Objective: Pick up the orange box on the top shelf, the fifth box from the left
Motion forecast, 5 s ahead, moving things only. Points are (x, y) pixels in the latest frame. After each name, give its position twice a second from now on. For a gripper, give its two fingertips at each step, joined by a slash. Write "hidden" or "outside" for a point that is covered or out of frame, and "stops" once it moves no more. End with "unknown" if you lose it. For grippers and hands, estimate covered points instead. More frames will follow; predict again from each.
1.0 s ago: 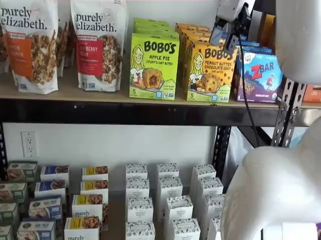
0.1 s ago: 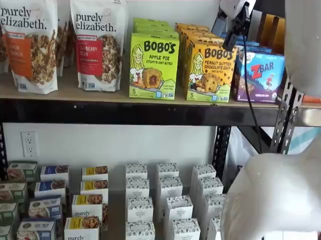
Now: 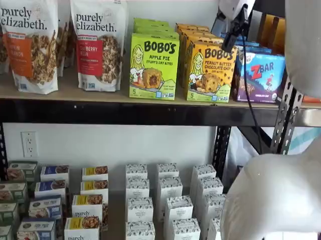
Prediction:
robot gripper: (226, 52)/(214, 37) (222, 52)/(213, 35) (224, 53)/(214, 38) (225, 57)/(214, 43) (226, 62)/(215, 48) (227, 64)/(216, 52) (226, 67)/(217, 54) (224, 67)/(218, 57) (222, 65)/(219, 59) stops

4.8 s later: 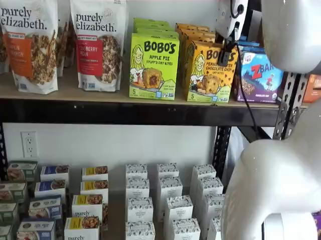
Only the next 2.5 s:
orange Bobo's peanut butter chocolate chip box: (211, 71) (212, 71) (211, 71) (217, 73) (222, 74) (225, 75)
robot gripper: (223, 66)/(220, 59) (223, 66)/(220, 59) (223, 65)/(220, 59) (229, 67)/(225, 60) (235, 68)/(231, 61) (238, 69)/(234, 62)

